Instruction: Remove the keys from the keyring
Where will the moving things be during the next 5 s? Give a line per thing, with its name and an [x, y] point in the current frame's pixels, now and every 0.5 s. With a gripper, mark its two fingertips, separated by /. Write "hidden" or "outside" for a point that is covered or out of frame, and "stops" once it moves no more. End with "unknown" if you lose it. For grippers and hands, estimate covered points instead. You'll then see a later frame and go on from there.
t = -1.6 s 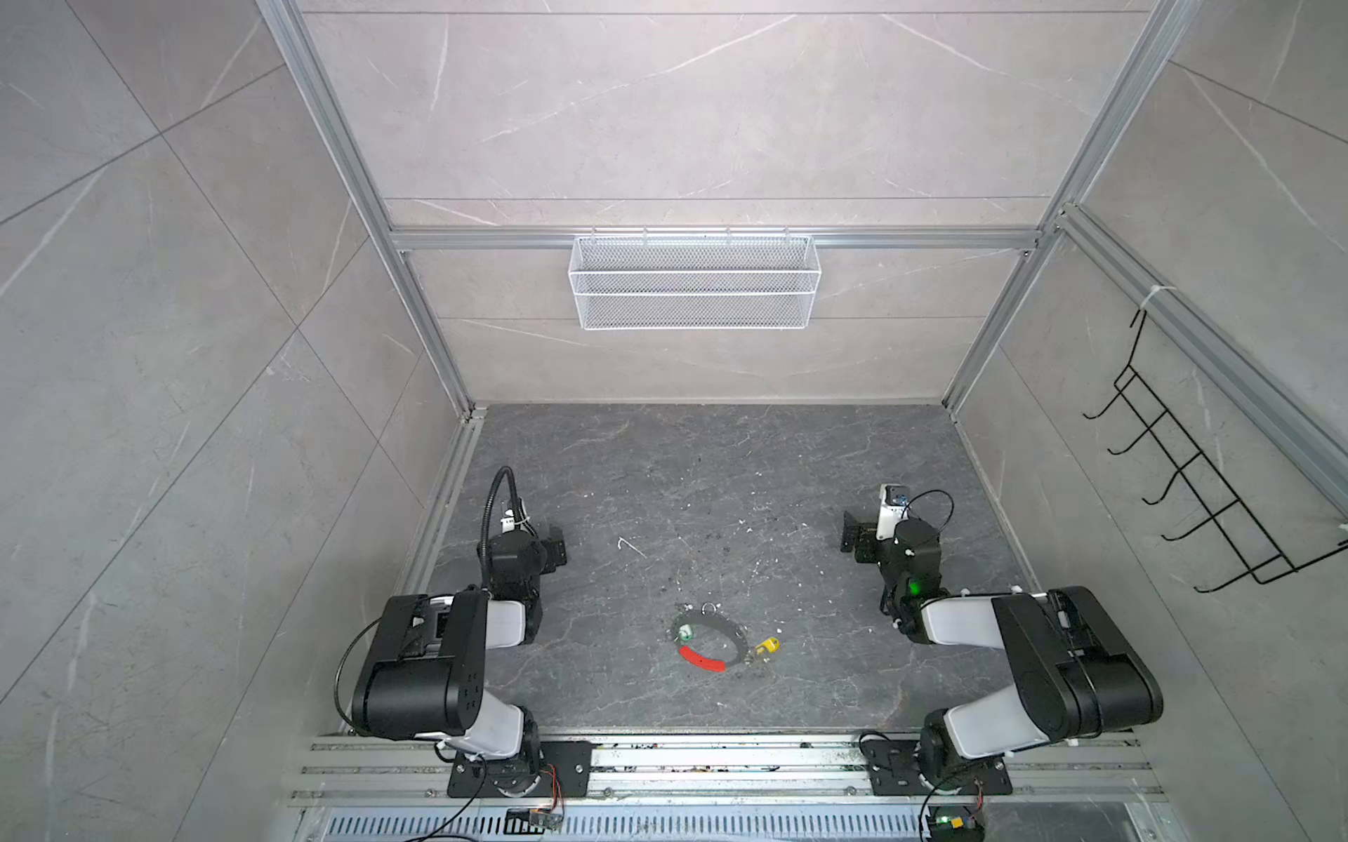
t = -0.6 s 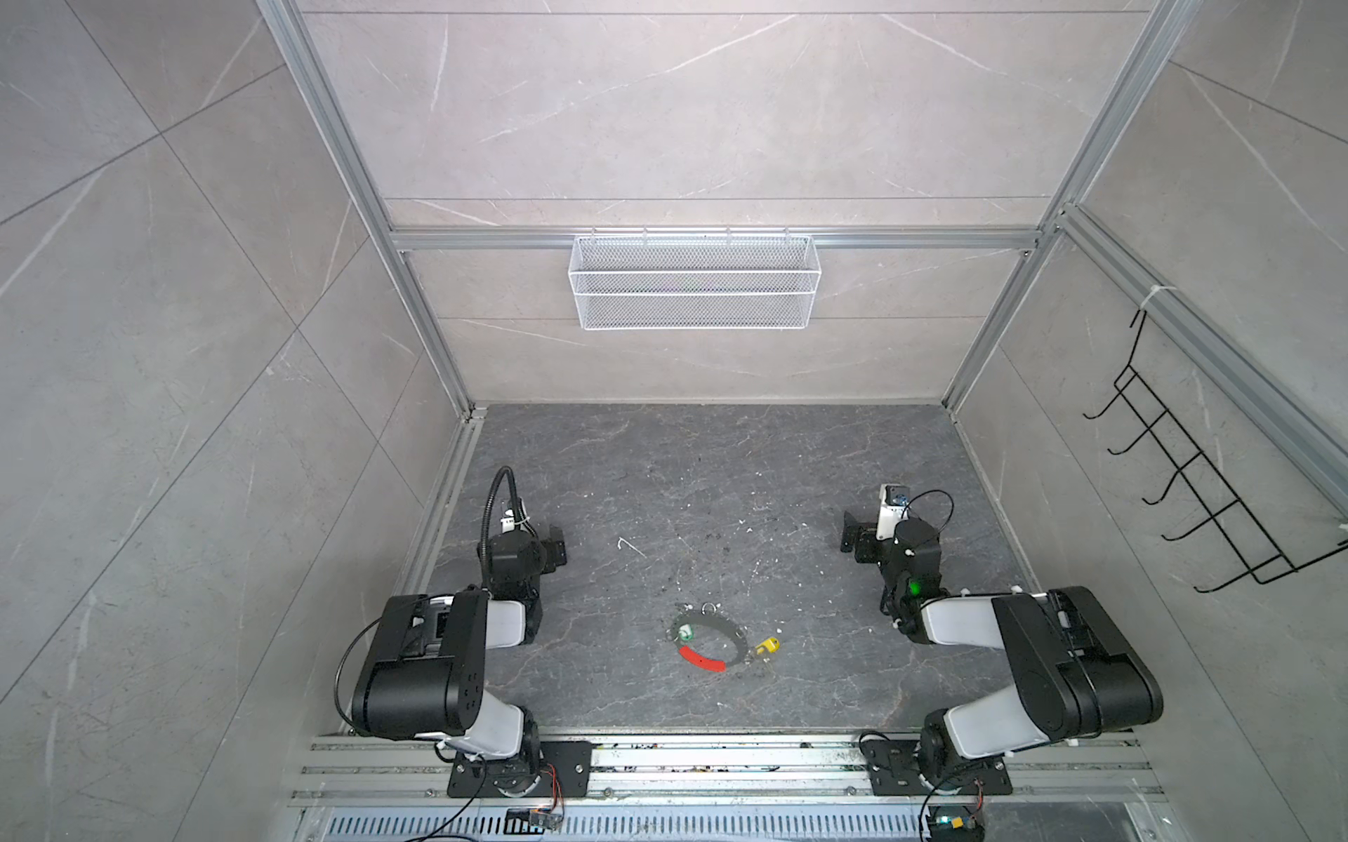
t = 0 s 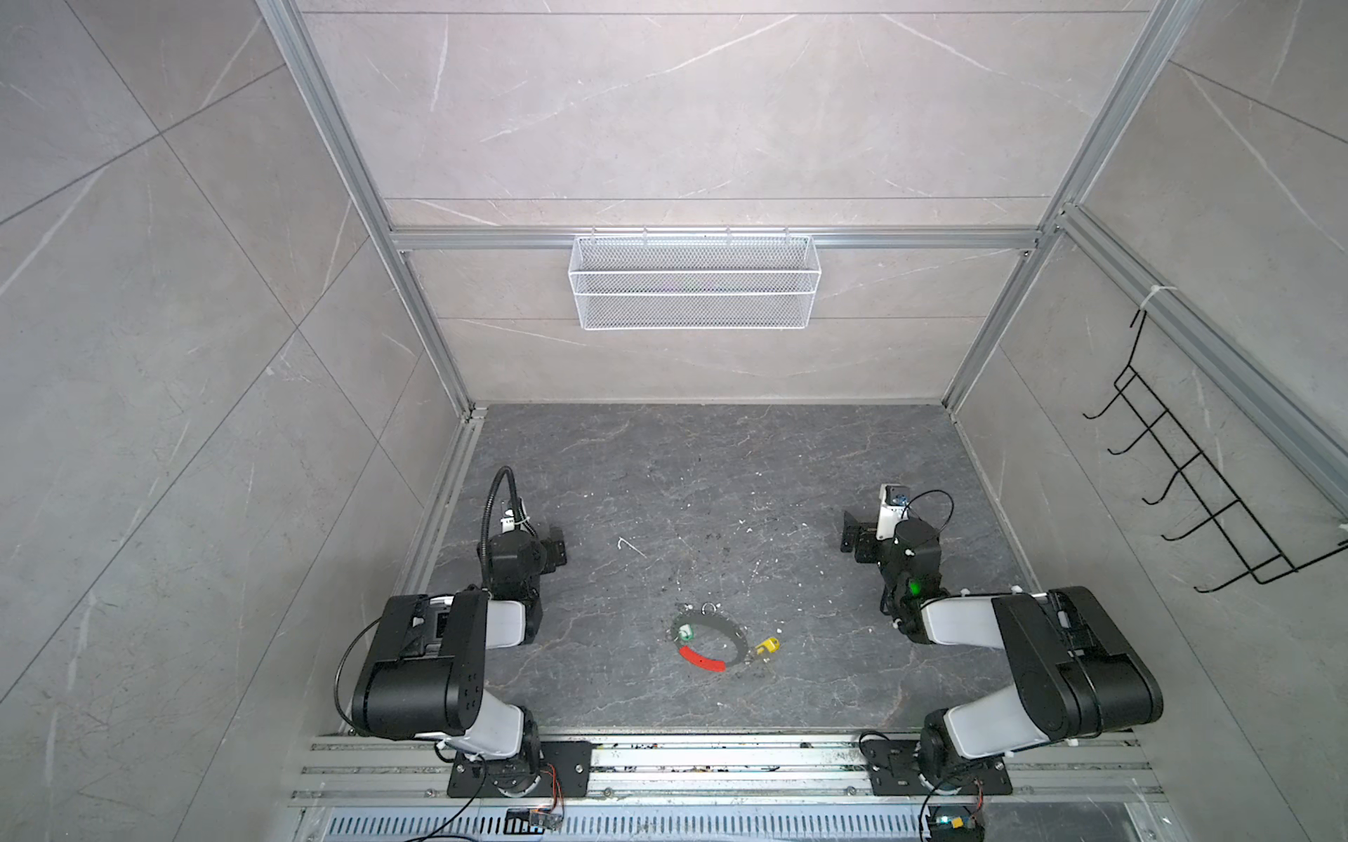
yellow-capped key: [767, 646] [767, 646] [767, 646] [767, 646] hidden hidden hidden hidden hidden hidden [728, 629]
left gripper: [556, 530]/[562, 558] [542, 503]/[555, 527] [529, 476]/[548, 497] [550, 495]/[558, 512] [636, 543]/[640, 556] [644, 556]/[649, 568] [648, 561]/[650, 572] [654, 565]/[656, 575] [661, 568]/[663, 579] [680, 577]/[681, 587] [699, 582]/[698, 591]
right gripper: [849, 516]/[842, 547] [871, 495]/[858, 524] [893, 474]/[874, 501] [796, 541]/[802, 568] [739, 648]/[746, 665] [722, 653]/[731, 671] [719, 653]/[727, 670] [716, 652]/[722, 666] [721, 648]/[724, 658] [731, 634]/[733, 642] [730, 609]/[732, 616]

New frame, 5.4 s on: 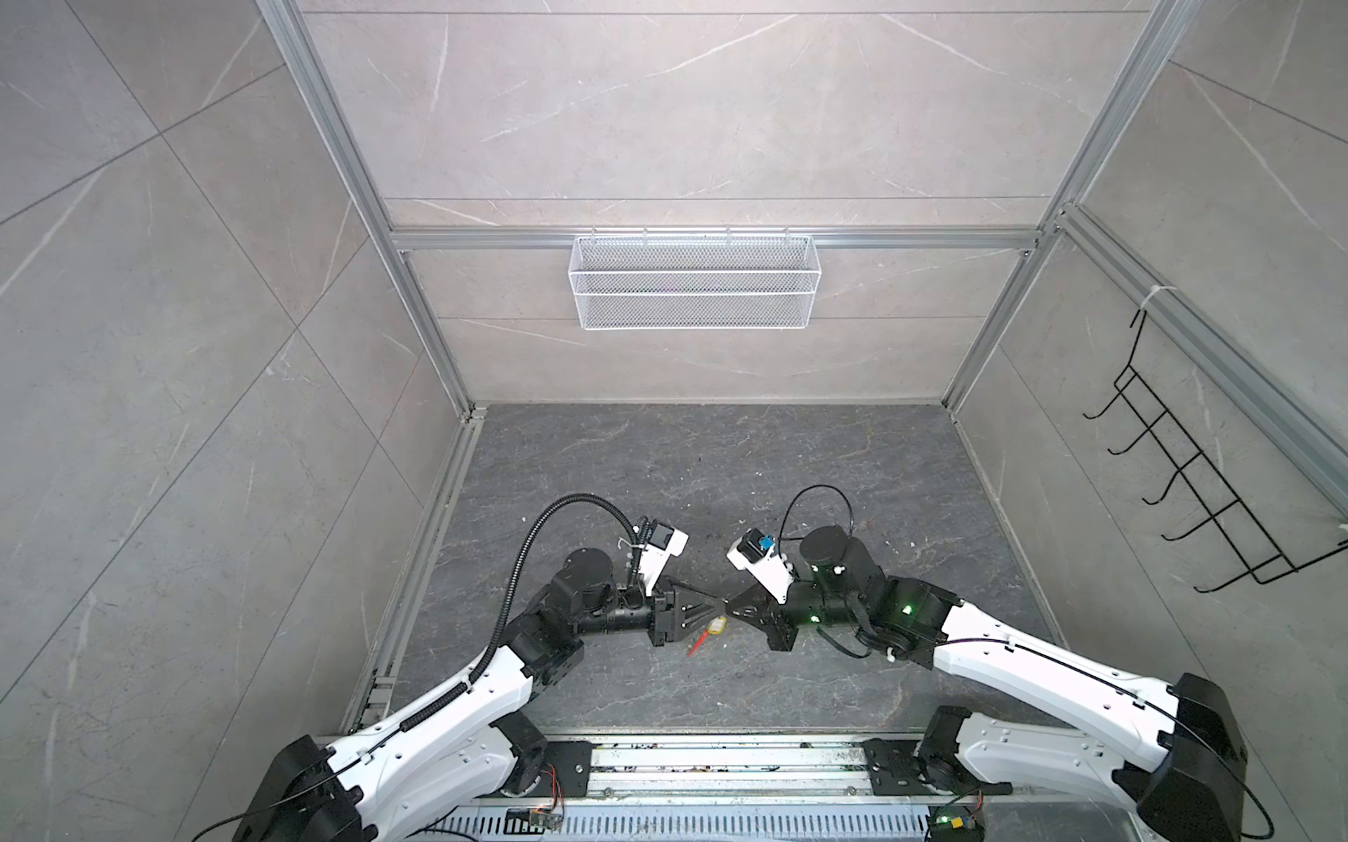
large metal keyring with red grip: [708, 623] [720, 634] [724, 634] [726, 631] [714, 606] [712, 585] [725, 592] [719, 604] [723, 628] stops
yellow-capped key: [716, 625] [722, 627] [724, 626] [725, 622] [714, 592] [716, 577] [714, 575] [726, 592] [730, 616] [724, 613] [715, 604]
green-capped key: hidden [731, 644] [741, 644] [741, 647] [720, 629] [718, 604] [737, 613] [732, 634] [722, 651] [719, 648] [717, 639]
left gripper: [722, 602]/[718, 613] [716, 598]/[714, 615] [721, 603]/[719, 613] [722, 599]/[722, 606] [722, 564]/[722, 570] [712, 549]/[712, 556] [710, 549]/[710, 556] [697, 563]/[697, 580] [719, 586]/[719, 597] [721, 584]/[721, 592] [718, 574]/[718, 581]
right gripper: [727, 604]/[727, 610] [722, 610]/[722, 617] [724, 607]/[724, 613] [726, 598]/[727, 608] [748, 556]/[739, 579] [720, 539]/[720, 556] [718, 547]/[720, 554] [729, 565]/[729, 571] [729, 585]/[729, 592] [733, 577]/[731, 590] [739, 562]/[734, 582]

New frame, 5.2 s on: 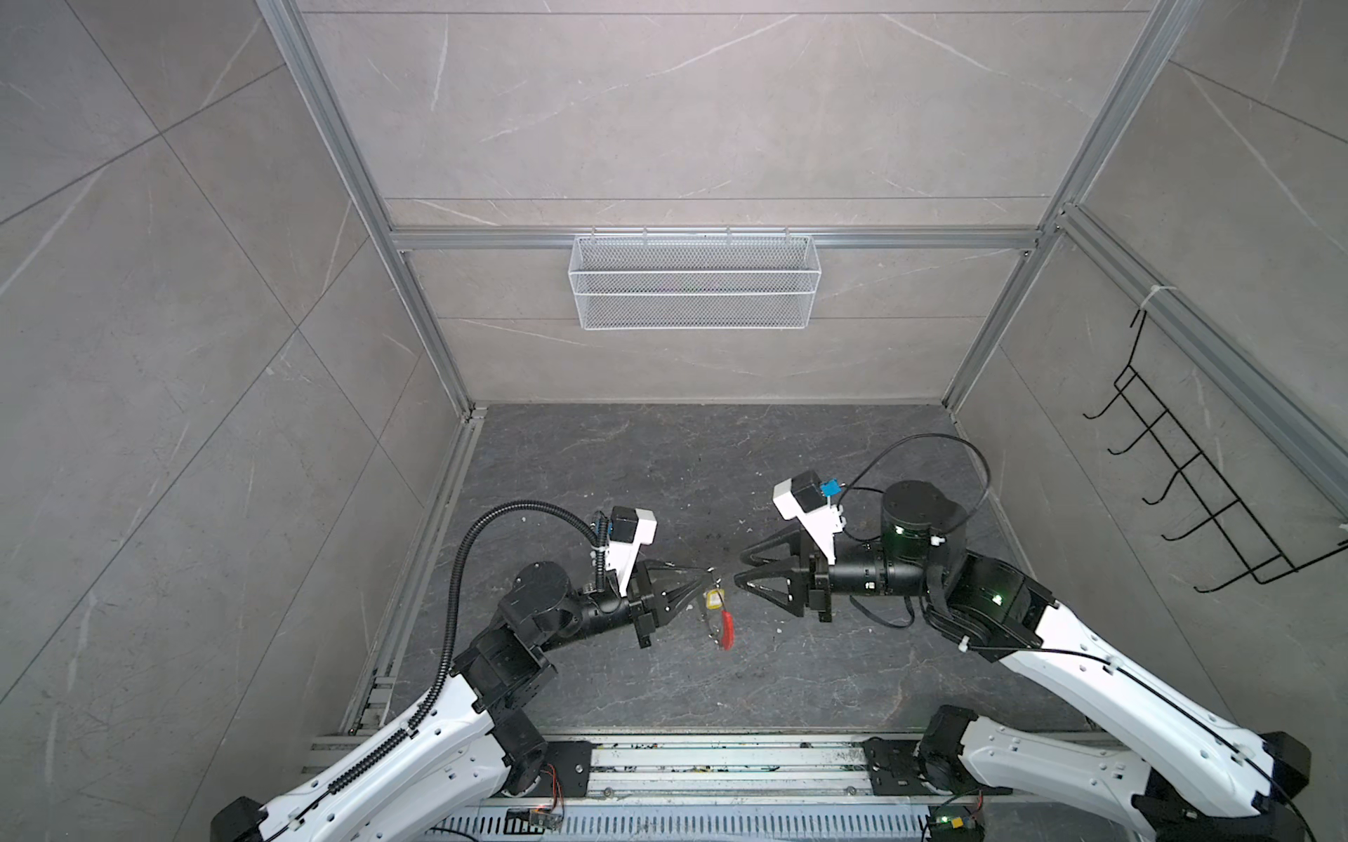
large metal keyring with red grip: [718, 615] [722, 583] [720, 583] [720, 598] [729, 622] [725, 633] [725, 637] [733, 637] [734, 632] [727, 619] [720, 606]
yellow-capped key: [712, 600] [710, 570] [714, 566] [719, 584] [737, 606] [739, 618] [736, 624] [734, 624] [730, 616] [722, 604] [716, 592]
green-capped key: [716, 636] [718, 604] [716, 602] [718, 621] [728, 652] [728, 666] [726, 666] [729, 660] [732, 656] [726, 645] [719, 633]
left gripper: [716, 570]/[716, 577] [710, 539]/[710, 545] [708, 539]/[708, 545] [698, 551]/[696, 565] [709, 570]/[710, 591] [718, 581]/[721, 602] [727, 590]/[729, 607] [736, 599]/[734, 608] [734, 593]/[732, 599] [725, 576]/[724, 582] [717, 561]/[717, 568]
right gripper: [741, 556]/[735, 579] [720, 537]/[716, 554] [714, 537]/[716, 549] [722, 552]/[723, 560] [740, 573]/[740, 579] [741, 585]/[742, 592] [738, 592]/[741, 599] [737, 592]/[739, 600] [737, 586]/[738, 595] [736, 565]/[734, 583] [731, 547]/[728, 569]

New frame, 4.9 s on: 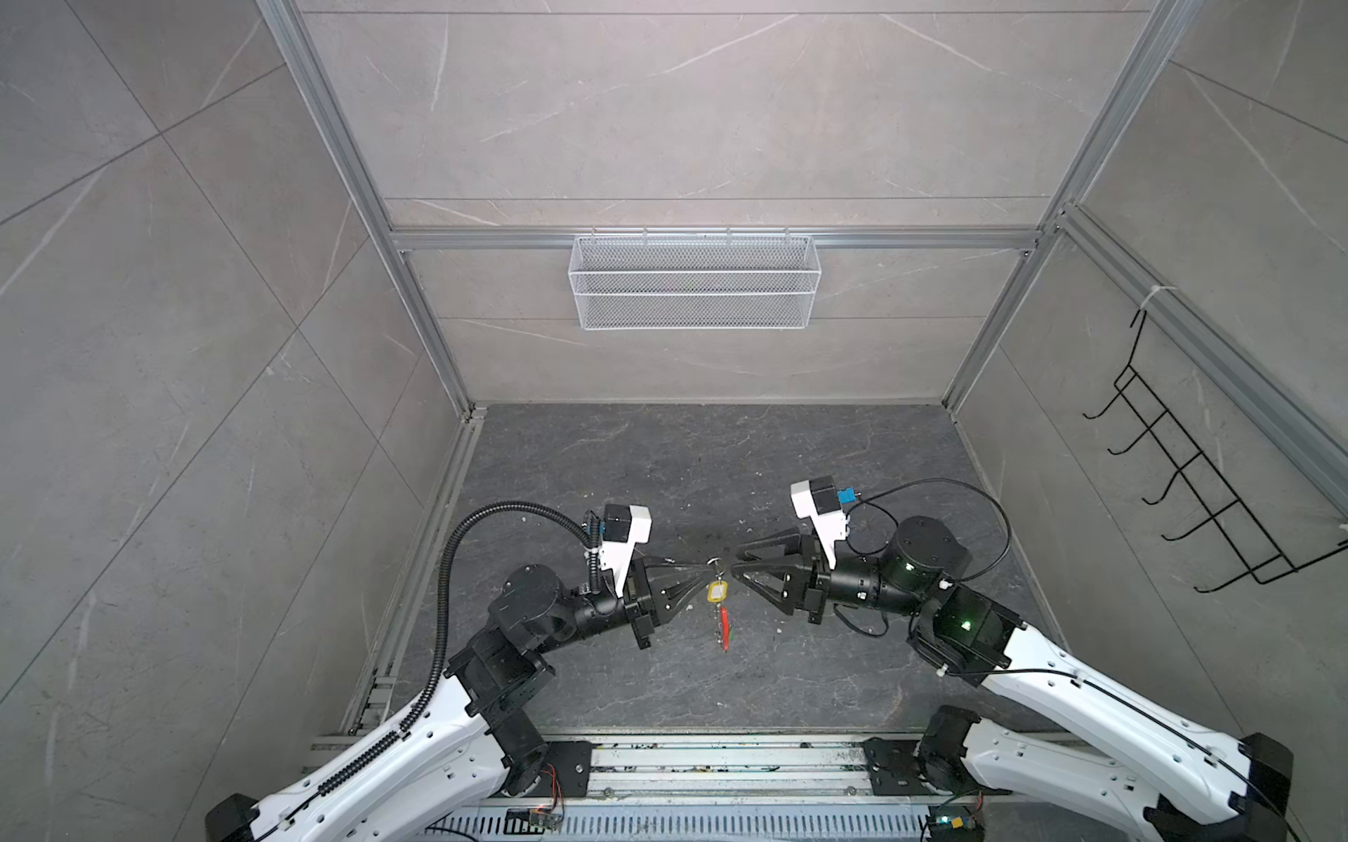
large metal keyring with red grip: [720, 608] [720, 602] [722, 602] [723, 603] [729, 606] [738, 623] [742, 635] [733, 634] [726, 610] [715, 581] [719, 584]
yellow-capped key: [716, 594] [715, 587] [713, 584] [716, 585] [725, 585] [733, 607] [739, 624] [736, 620] [726, 595] [715, 571] [714, 568]
green-capped key: [720, 636] [718, 626] [720, 624] [723, 626] [729, 634] [743, 649] [746, 660] [728, 657] [733, 657] hidden hidden
left gripper: [718, 562]/[718, 568] [712, 559]/[712, 565] [705, 557]/[707, 565] [698, 559]/[704, 571] [691, 566]/[701, 583] [709, 579]/[716, 596] [726, 589]/[729, 605] [732, 589]/[732, 599] [721, 568]/[721, 574] [710, 544]/[710, 551] [710, 543]/[710, 549]
right gripper: [735, 549]/[731, 573] [717, 546]/[719, 563] [711, 552]/[715, 563] [717, 555]/[720, 563] [731, 558]/[731, 564] [735, 577]/[736, 583] [737, 593]/[739, 599] [737, 588]/[739, 596] [740, 569]/[733, 592] [738, 565]/[723, 589] [727, 564]/[714, 583]

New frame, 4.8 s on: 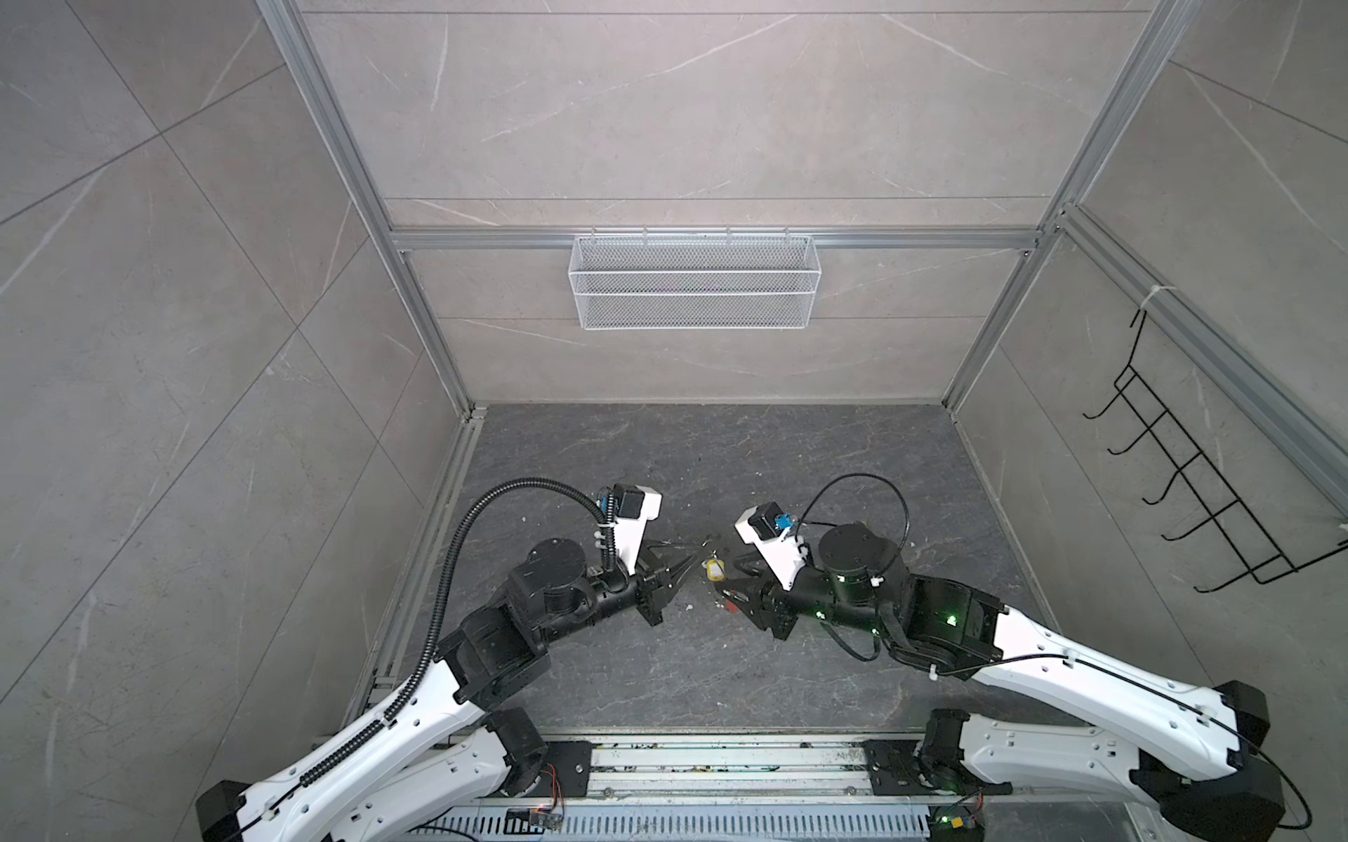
large metal keyring with red grip: [720, 583] [717, 585] [716, 585] [711, 588] [714, 598] [725, 613] [710, 627] [724, 634] [723, 639] stops
yellow-capped key: [714, 568] [714, 568] [714, 570] [710, 572] [715, 580] [727, 594] [725, 617] [726, 617] [732, 618] [743, 616] [749, 621]
green-capped key: hidden hidden hidden hidden hidden [720, 631] [704, 650] [718, 657] [717, 664] [733, 660] [727, 671]
left gripper: [710, 543]/[710, 549] [710, 543]/[710, 549] [710, 542]/[710, 548] [707, 544]/[707, 550] [710, 554]/[710, 560] [718, 568]/[718, 575] [722, 587]/[722, 594] [722, 591]/[722, 597] [722, 592]/[717, 608] [719, 593]/[723, 612] [728, 597]/[733, 618]
right gripper: [731, 564]/[714, 585] [722, 564]/[714, 580] [719, 566]/[714, 579] [714, 568]/[710, 580] [728, 571]/[720, 590] [756, 575]/[741, 606] [729, 583]/[725, 602] [722, 588]/[723, 602] [725, 593]/[726, 602] [733, 592]/[735, 599] [737, 598]/[739, 605]

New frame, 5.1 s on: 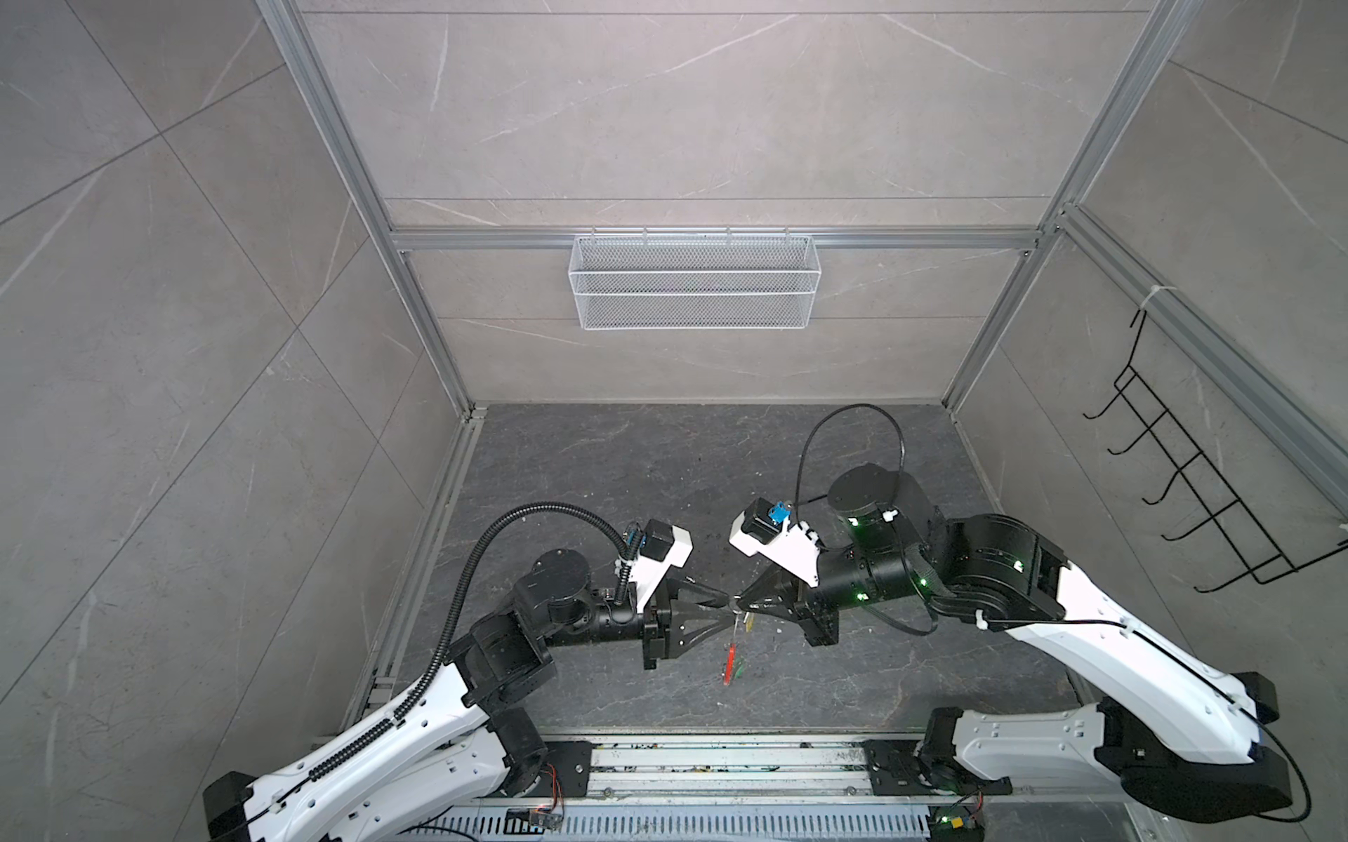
green-capped key: [725, 674] [731, 674] [729, 671] [728, 669] [729, 673] [733, 669] [729, 665] [699, 682] [689, 675] [714, 669] [716, 669]
right gripper: [737, 600]/[739, 606] [737, 604]/[739, 610] [744, 597]/[742, 614] [750, 590]/[744, 617] [750, 587]/[741, 621] [746, 589]/[739, 615] [737, 596]/[737, 610] [735, 602]/[735, 610] [730, 607]/[730, 616] [732, 610]/[725, 635] [752, 598]/[746, 631]

